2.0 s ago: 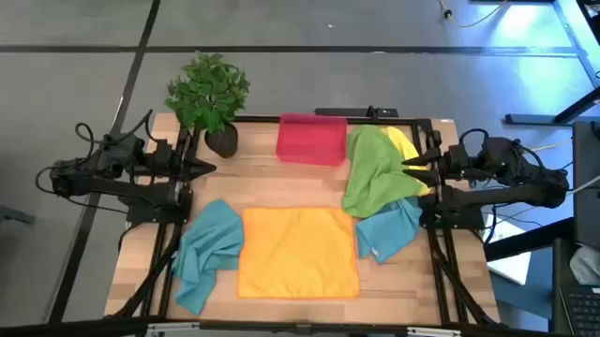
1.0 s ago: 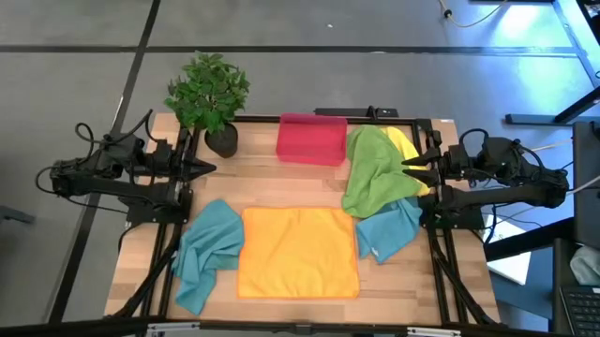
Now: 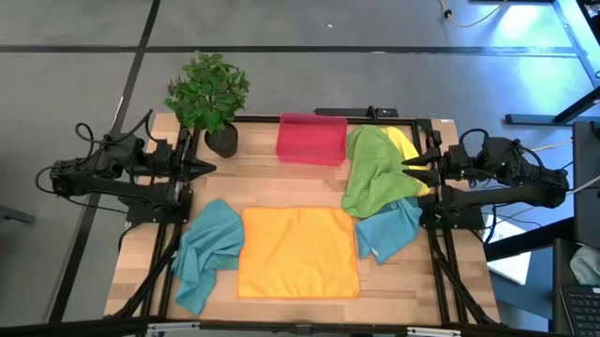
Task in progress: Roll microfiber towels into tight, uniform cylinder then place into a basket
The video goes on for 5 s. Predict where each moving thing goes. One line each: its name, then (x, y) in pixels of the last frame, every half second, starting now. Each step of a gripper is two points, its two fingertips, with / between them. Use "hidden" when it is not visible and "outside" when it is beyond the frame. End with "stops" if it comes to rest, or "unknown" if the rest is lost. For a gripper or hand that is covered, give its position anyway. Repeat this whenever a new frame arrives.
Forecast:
robot's right gripper: (402, 172)/(401, 164) (402, 172)/(401, 164) (402, 172)/(401, 164) (402, 172)/(401, 164) (406, 166)/(405, 159) (411, 162)/(409, 155) (372, 187)/(370, 180) (353, 223)/(350, 217) (321, 217)/(321, 211) (330, 232)/(330, 226) (340, 242)/(340, 236)

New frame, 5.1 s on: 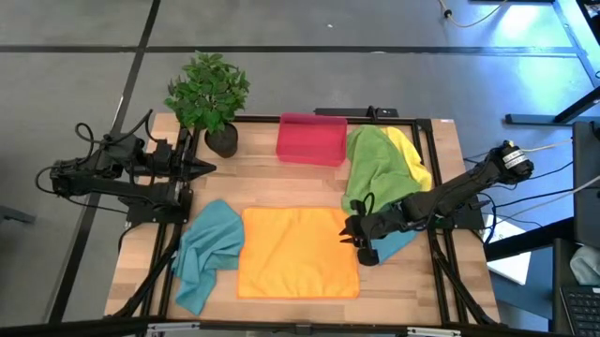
robot's left gripper: (218, 168)/(218, 168) (218, 168)/(218, 168) (217, 167)/(217, 167) (216, 165)/(216, 165) (230, 172)/(230, 172) (247, 178)/(247, 178) (249, 179)/(249, 179) (267, 187)/(267, 187) (297, 194)/(297, 194) (308, 198)/(308, 206) (314, 203)/(312, 213)
robot's right gripper: (341, 242)/(340, 236) (353, 253)/(352, 246) (357, 261)/(356, 255) (348, 239)/(348, 233) (347, 228)/(347, 223) (346, 228)/(347, 222) (346, 228)/(346, 226) (343, 216)/(343, 215) (332, 219)/(332, 219) (327, 223)/(327, 223) (326, 229)/(326, 229)

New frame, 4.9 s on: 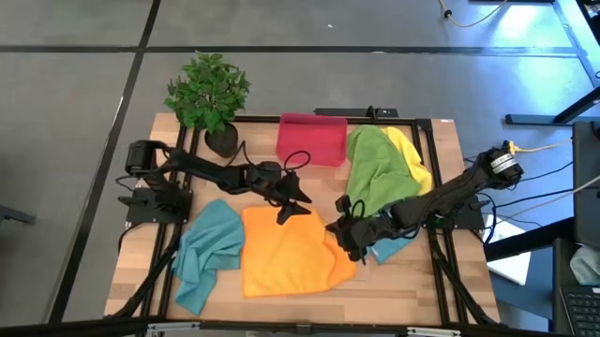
robot's left gripper: (313, 203)/(311, 213) (313, 209)/(312, 218) (317, 218)/(314, 226) (316, 217)/(316, 217) (313, 206)/(312, 213) (311, 222)/(306, 231) (316, 217)/(314, 225) (315, 217)/(315, 218) (319, 210)/(319, 210) stops
robot's right gripper: (326, 229)/(326, 229) (326, 229)/(326, 229) (326, 228)/(326, 228) (325, 228)/(325, 228) (325, 228)/(325, 228) (325, 228)/(325, 228) (325, 228)/(325, 228) (325, 228)/(325, 228) (328, 223)/(327, 219) (343, 240)/(345, 225) (341, 233)/(343, 220)

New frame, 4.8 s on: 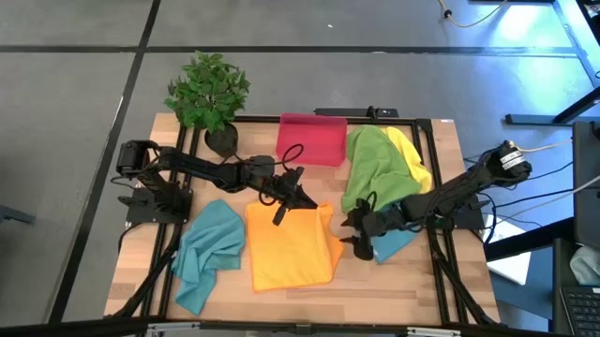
orange microfiber towel: (293, 246) (293, 246) (294, 244) (299, 236) (304, 227) (307, 220) (305, 214) (303, 208) (303, 205) (303, 207) (302, 211)
robot's left gripper: (316, 208)/(316, 208) (316, 208)/(316, 208) (317, 208)/(317, 208) (317, 205)/(317, 205) (317, 196)/(317, 196) (312, 173)/(312, 173) (293, 174)/(293, 174) (284, 171)/(284, 171) (286, 172)/(286, 172) (285, 166)/(289, 174) (285, 176)/(289, 185)
robot's right gripper: (340, 240)/(341, 225) (341, 241)/(342, 229) (339, 245)/(339, 235) (346, 238)/(346, 238) (356, 208)/(356, 208) (364, 179)/(364, 179) (353, 160)/(353, 160) (342, 179)/(342, 179) (344, 172)/(344, 172) (342, 175)/(342, 175) (336, 206)/(336, 206)

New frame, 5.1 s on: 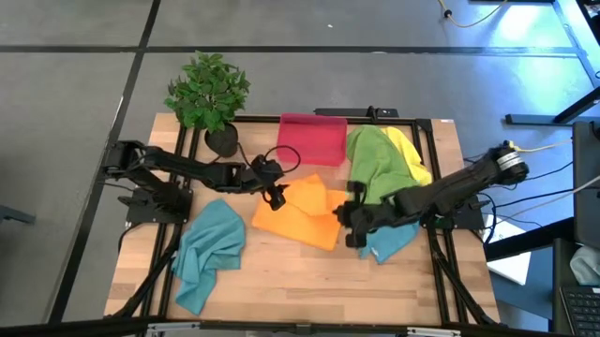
robot's left gripper: (285, 177)/(289, 186) (284, 195)/(287, 204) (279, 220)/(281, 230) (281, 228)/(281, 238) (265, 230)/(264, 241) (261, 234)/(260, 245) (261, 234)/(260, 242) stops
robot's right gripper: (333, 215)/(333, 215) (328, 237)/(328, 237) (334, 213)/(334, 213) (339, 185)/(339, 184) (339, 183)/(340, 182) (339, 183)/(340, 180) (333, 199)/(335, 189) (333, 252)/(330, 241) (345, 258)/(342, 248) (341, 257)/(339, 247) (338, 252)/(337, 245)

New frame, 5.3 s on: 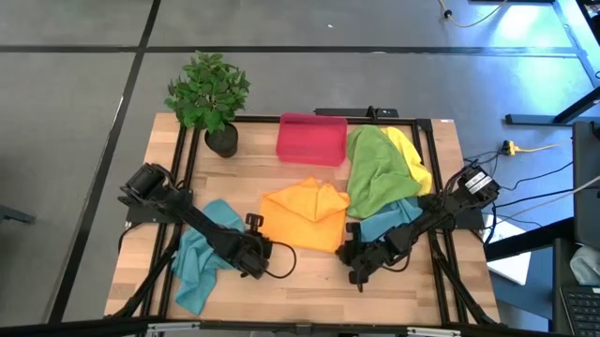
orange microfiber towel: (303, 215) (305, 228) (309, 220) (309, 197) (306, 175) (324, 171) (339, 168) (329, 170) (321, 171) stops
robot's left gripper: (261, 240)/(261, 240) (267, 246)/(267, 246) (268, 204)/(268, 204) (259, 157)/(259, 157) (252, 168)/(252, 168) (230, 130)/(230, 130) (245, 151)/(245, 151) (283, 189)/(284, 196) (316, 186)/(323, 200) (317, 181)/(326, 195) (319, 180)/(326, 194)
robot's right gripper: (337, 251)/(337, 251) (336, 251)/(336, 251) (349, 199)/(349, 199) (349, 158)/(349, 158) (344, 154)/(344, 153) (342, 124)/(342, 124) (337, 141)/(337, 141) stops

